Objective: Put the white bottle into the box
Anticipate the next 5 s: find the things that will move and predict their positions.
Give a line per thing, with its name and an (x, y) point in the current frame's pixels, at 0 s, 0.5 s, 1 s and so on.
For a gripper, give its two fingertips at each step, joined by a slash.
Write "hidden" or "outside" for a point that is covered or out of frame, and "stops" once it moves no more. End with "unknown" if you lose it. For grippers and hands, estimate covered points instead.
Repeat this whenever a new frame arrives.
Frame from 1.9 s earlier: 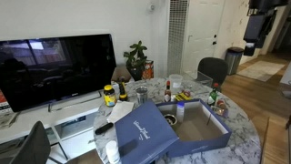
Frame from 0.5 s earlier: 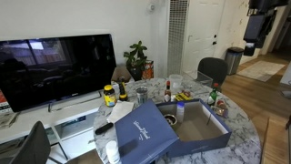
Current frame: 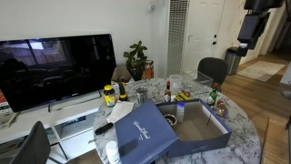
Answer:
gripper: (249, 51)/(241, 57) (200, 74)/(196, 82) (169, 89)/(167, 101) (145, 115)/(142, 131) (142, 113)/(138, 129) (127, 125)/(123, 140) (117, 142)/(115, 160) (111, 144)/(111, 162) (108, 137)/(108, 156) (114, 136)/(114, 153) (113, 145)/(113, 156)

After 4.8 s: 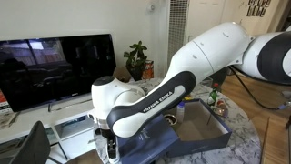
white bottle: (113, 153) (109, 153) (112, 122) (125, 113) (136, 109) (156, 98) (190, 97) (211, 105) (201, 101) (196, 103) (196, 109)
gripper: (114, 142)/(115, 156) (111, 143)/(111, 154) (110, 111)/(106, 120) (133, 105)/(126, 113) (140, 106)/(132, 113) (157, 86)/(150, 91) (199, 92)/(190, 97) (220, 103)/(210, 105) (204, 97)/(195, 99) (202, 99)/(193, 102) (200, 106)/(192, 108)

